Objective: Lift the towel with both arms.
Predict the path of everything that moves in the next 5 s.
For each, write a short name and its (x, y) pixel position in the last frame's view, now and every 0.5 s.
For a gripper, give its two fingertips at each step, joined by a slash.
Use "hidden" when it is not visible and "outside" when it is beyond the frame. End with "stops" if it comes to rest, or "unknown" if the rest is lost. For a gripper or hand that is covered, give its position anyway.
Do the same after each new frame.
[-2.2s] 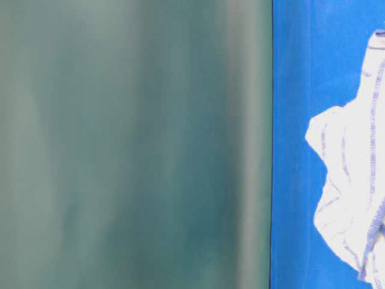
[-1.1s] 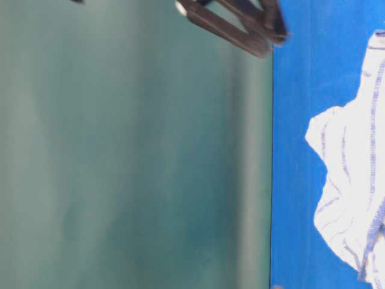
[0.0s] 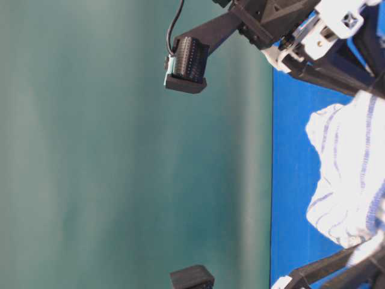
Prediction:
white towel with blue stripes: (359, 170) (323, 169) (197, 163) (118, 147) (208, 138) (297, 129) (352, 123) (352, 123) (352, 123) (352, 123) (349, 121)
right gripper: (384, 98)/(384, 94) (313, 100)/(317, 97) (143, 93)/(146, 89) (31, 81)/(34, 77) outside outside outside (171, 53)/(182, 47) (304, 41)/(325, 31) (371, 42)/(384, 35) (372, 46)/(372, 41)
left gripper: (373, 242)/(384, 243) (321, 250)/(326, 251) (149, 254)/(154, 258) (22, 256)/(26, 260) outside outside outside (162, 207)/(176, 210) (302, 196)/(323, 200) (364, 188)/(384, 190) (356, 187)/(370, 186)

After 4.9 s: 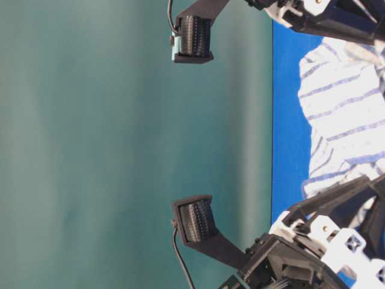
white towel with blue stripes: (352, 122) (340, 118) (262, 146) (93, 173) (29, 192) (61, 191) (209, 178) (342, 166) stops
right gripper: (384, 45)/(384, 40) (339, 48)/(342, 44) (176, 72)/(181, 68) (0, 82)/(3, 78) outside outside outside (29, 87)/(43, 82) (156, 93)/(176, 90) (282, 99)/(308, 99) (353, 103)/(384, 103)
left gripper: (367, 179)/(384, 177) (328, 204)/(335, 207) (181, 217)/(185, 221) (10, 243)/(14, 247) outside outside outside (50, 258)/(63, 260) (168, 258)/(197, 261) (287, 258)/(331, 262) (327, 251)/(378, 250)

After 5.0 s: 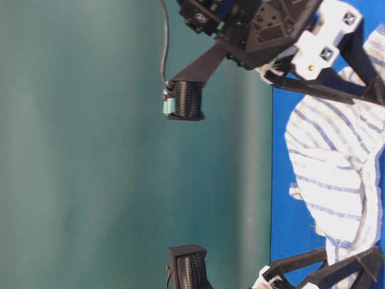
white towel with blue stripes: (342, 166) (340, 167) (296, 175) (206, 183) (49, 178) (9, 180) (40, 179) (197, 192) (331, 208) stops
right gripper: (353, 102)/(384, 104) (363, 105)/(376, 102) (287, 103)/(292, 99) (188, 99)/(192, 95) outside outside outside outside (139, 93)/(146, 89) (242, 108)/(248, 104) (306, 116)/(312, 112)
left gripper: (325, 252)/(379, 250) (347, 243)/(366, 247) (286, 244)/(291, 249) (200, 249)/(205, 253) outside outside outside outside (164, 249)/(180, 258) (244, 270)/(265, 285) outside

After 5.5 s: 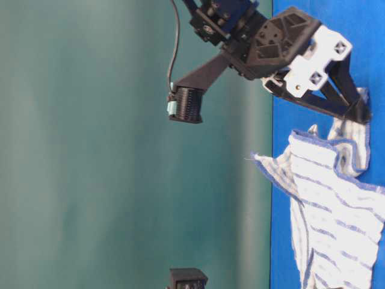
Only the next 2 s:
white towel with blue stripes: (331, 208) (326, 203) (261, 199) (179, 190) (97, 180)
right gripper: (364, 123)/(370, 119) (333, 118)/(338, 114) (191, 102)/(195, 98) outside outside

